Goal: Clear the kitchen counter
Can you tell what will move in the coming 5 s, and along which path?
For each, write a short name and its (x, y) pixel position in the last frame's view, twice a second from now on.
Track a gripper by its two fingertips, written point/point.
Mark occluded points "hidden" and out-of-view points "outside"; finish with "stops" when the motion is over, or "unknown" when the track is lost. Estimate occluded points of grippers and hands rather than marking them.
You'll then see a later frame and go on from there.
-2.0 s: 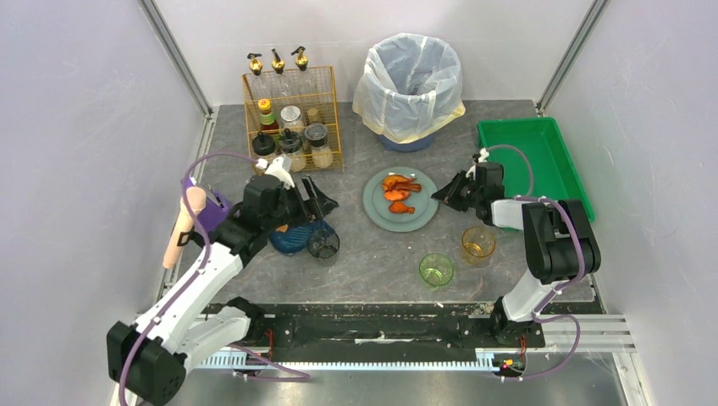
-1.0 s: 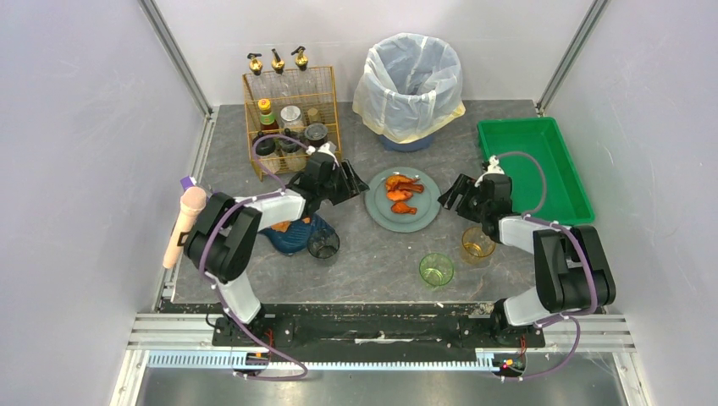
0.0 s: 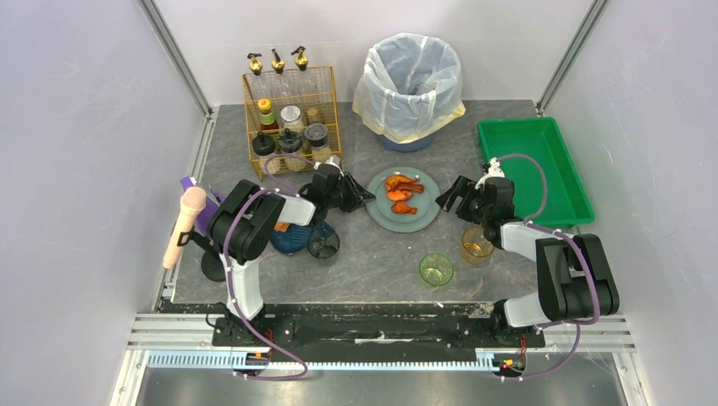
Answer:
round grey-green plate: (403, 200) (406, 200) (404, 200) (402, 197) (400, 197) (398, 197) (398, 197) (400, 193) (406, 190) (411, 190) (416, 185)
roast chicken drumstick: (403, 209) (407, 209) (406, 207) (405, 205) (403, 205) (400, 205) (401, 205) (403, 200) (410, 197) (412, 198) (416, 195)
orange chicken wing: (398, 195) (402, 196) (398, 196) (396, 194) (394, 194) (392, 195) (393, 194) (394, 190) (401, 187) (406, 186) (410, 181)
orange shrimp: (396, 181) (398, 182) (395, 182) (393, 181) (390, 181) (388, 181) (388, 180) (390, 177) (396, 174) (401, 173) (405, 167)
red-brown sausage: (411, 187) (413, 187) (410, 187) (407, 185) (405, 185) (403, 184) (403, 184) (405, 181) (412, 177) (417, 176) (421, 171)
robot's left gripper: (371, 200)/(375, 197) (374, 200)/(374, 200) (373, 199)/(373, 199) (372, 197)/(372, 197) (370, 200)/(370, 200) (369, 209)/(375, 197) (370, 205)/(374, 198) (373, 199)/(376, 192) (380, 192)/(380, 192) (383, 191)/(383, 191) (384, 189)/(386, 182)
robot's right gripper: (439, 199)/(459, 207) (433, 199)/(451, 209) (428, 195)/(441, 204) (424, 194)/(434, 202) (430, 198)/(431, 200) (427, 193)/(427, 193) (428, 194)/(429, 195) (430, 193)/(430, 194) (424, 193)/(427, 198) (421, 195)/(423, 199) (427, 192)/(428, 195)

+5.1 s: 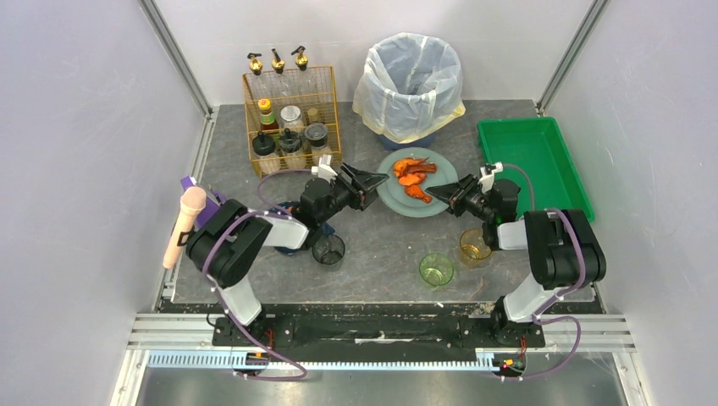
round grey-green plate: (417, 183) (433, 175) (453, 138) (466, 77) (459, 52) (440, 50) (433, 45) (463, 46) (543, 82) (558, 151) (536, 160)
roast chicken drumstick: (417, 193) (432, 186) (448, 149) (454, 93) (447, 68) (425, 72) hidden hidden hidden hidden hidden
orange chicken wing: (411, 179) (426, 173) (446, 133) (459, 73) (453, 50) (427, 57) hidden hidden hidden hidden hidden
orange shrimp: (406, 165) (423, 157) (444, 116) (458, 57) (453, 35) (417, 48) hidden hidden hidden hidden hidden
red-brown sausage: (422, 168) (438, 162) (462, 123) (476, 64) (469, 41) (436, 48) hidden hidden hidden hidden hidden
robot's left gripper: (382, 187)/(386, 175) (348, 156)/(367, 145) (282, 171)/(314, 169) (272, 196)/(305, 196) (271, 197)/(304, 196) (271, 199)/(303, 198) (269, 199)/(302, 197) (267, 199)/(299, 197) (258, 200)/(291, 198) stops
robot's right gripper: (428, 189)/(429, 191) (444, 182)/(445, 185) (464, 148)/(464, 151) (479, 85)/(479, 89) (476, 59)/(476, 63) (442, 60)/(445, 62) (442, 55)/(445, 56) (465, 32)/(469, 33) (548, 92)/(551, 95) (561, 166)/(562, 170) (535, 175)/(536, 179)

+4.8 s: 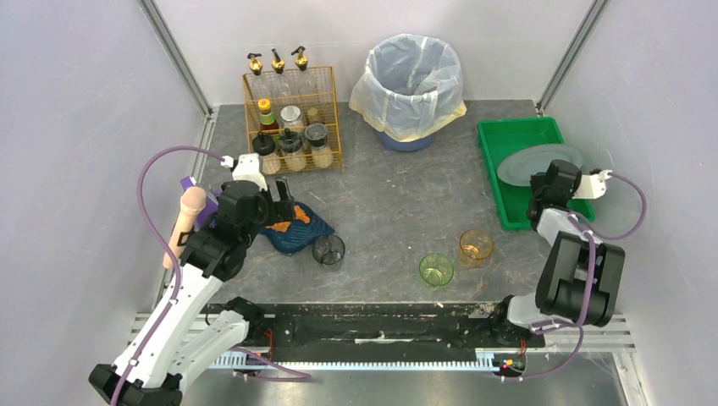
round grey-green plate: (541, 165) (524, 148) (521, 154) stops
blue shell-shaped dish: (294, 228) (294, 228) (294, 228) (294, 228) (294, 228) (294, 228) (294, 228) (301, 224) (311, 218) (336, 208) (345, 201)
breaded fried chicken piece: (278, 224) (278, 224) (278, 224) (278, 224) (278, 224) hidden hidden hidden (298, 212) (324, 201) (334, 195)
breaded fried chicken piece: (298, 214) (298, 214) (298, 214) (298, 214) (298, 214) (298, 214) (298, 214) (305, 210) (316, 205) (343, 198) (353, 194)
robot's left gripper: (258, 202)/(291, 199) (257, 203)/(290, 200) (255, 202)/(289, 199) (254, 202)/(288, 198) (261, 219)/(290, 209) (263, 254)/(285, 238) (272, 254)/(289, 240) (281, 252)/(293, 242) (296, 240)/(299, 237) (319, 227)/(323, 223) (323, 219)/(331, 213)
robot's right gripper: (544, 174)/(545, 178) (528, 151)/(530, 159) (519, 158)/(526, 180) (525, 160)/(544, 185) (463, 159)/(488, 169) (430, 190)/(454, 191) (428, 190)/(452, 191) (428, 190)/(451, 190) (427, 191)/(450, 190) (423, 195)/(445, 194) (414, 205)/(435, 204)

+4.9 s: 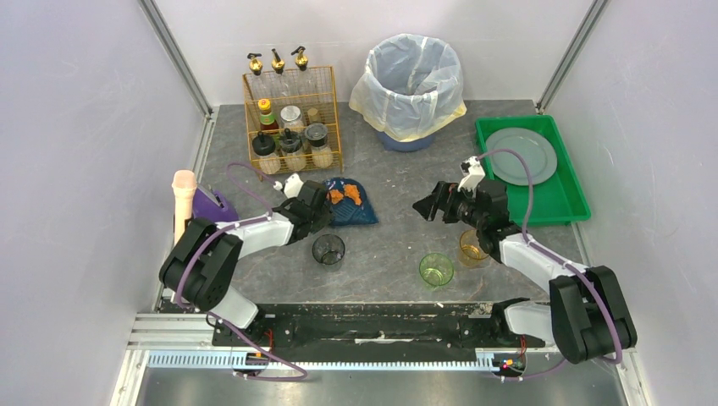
blue shell-shaped dish: (344, 202) (352, 198) (357, 200) (362, 204) (364, 201) (368, 190) (376, 171) (377, 139) (388, 97) (420, 63) (434, 49)
breaded fried chicken piece: (333, 195) (341, 190) (348, 191) (353, 195) (356, 192) (358, 180) (366, 162) (365, 130) (377, 86) (413, 49) (426, 41)
breaded fried chicken piece: (352, 194) (361, 191) (368, 193) (374, 198) (377, 195) (381, 182) (390, 162) (389, 130) (400, 91) (435, 60) (444, 54)
robot's left gripper: (323, 220)/(331, 213) (333, 207)/(333, 207) (339, 210)/(339, 210) (342, 213)/(342, 213) (345, 209)/(345, 209) (345, 202)/(347, 200) (313, 173)/(336, 163) (257, 189)/(288, 185) (248, 195)/(279, 189) stops
robot's right gripper: (415, 204)/(436, 204) (403, 204)/(424, 203) (393, 201)/(409, 203) (382, 203)/(395, 205) (384, 211)/(393, 213) (389, 199)/(390, 199) (401, 192)/(401, 192) (405, 143)/(406, 143) (412, 107)/(413, 107) (444, 74)/(445, 74) (455, 63)/(456, 63)

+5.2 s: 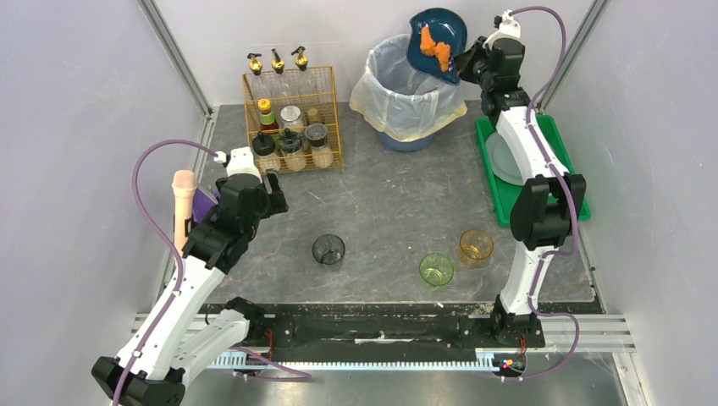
blue shell-shaped dish: (438, 45) (422, 48) (423, 47) (449, 43) (521, 70) (545, 142) (528, 158) (521, 157) stops
breaded fried chicken piece: (443, 55) (405, 68) (414, 68) hidden hidden hidden hidden hidden hidden hidden hidden
robot's left gripper: (249, 197)/(279, 191) (248, 197)/(279, 191) (247, 198)/(277, 191) (246, 198)/(276, 192) (244, 198)/(274, 192) (244, 198)/(274, 192) (246, 198)/(276, 192) (249, 200)/(279, 194) (266, 202)/(294, 199) (293, 221)/(320, 222) (303, 246)/(322, 246)
robot's right gripper: (459, 57)/(460, 57) (448, 56)/(449, 56) (444, 51)/(444, 51) (468, 48)/(469, 48) (558, 85)/(558, 86) (560, 163)/(561, 164) (538, 174)/(539, 175) (529, 161)/(533, 172) (538, 146)/(553, 170) (467, 164)/(495, 176) (430, 197)/(460, 195)

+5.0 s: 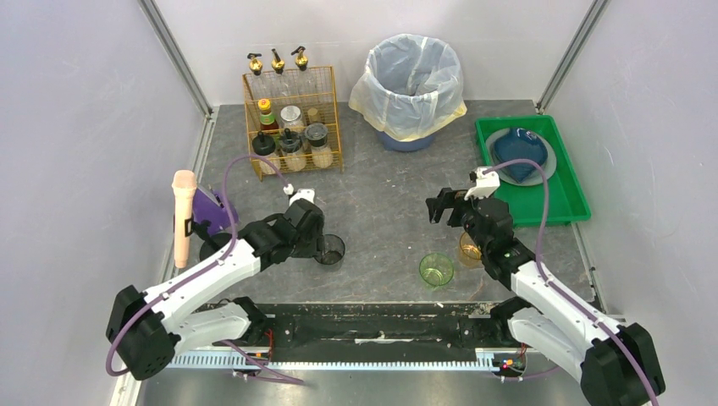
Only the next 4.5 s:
smoky grey glass: (329, 250) (328, 241) (340, 216) (354, 194) (367, 188) (378, 190) (379, 191) (392, 186) hidden hidden
robot's left gripper: (305, 247)/(322, 247) (317, 242)/(317, 242) (323, 215)/(323, 215) (341, 195)/(341, 195) (357, 187)/(357, 187) (366, 190)/(366, 190) (362, 196)/(364, 195) (312, 196)/(333, 195) (262, 209)/(291, 209) (252, 217)/(282, 217)
robot's right gripper: (429, 198)/(460, 196) (420, 199)/(448, 195) (410, 199)/(433, 195) (400, 194)/(407, 188) (396, 191)/(393, 182) (391, 189)/(384, 182) (390, 191)/(385, 186) (405, 176)/(412, 170) (465, 159)/(488, 164) (544, 161)/(566, 175)

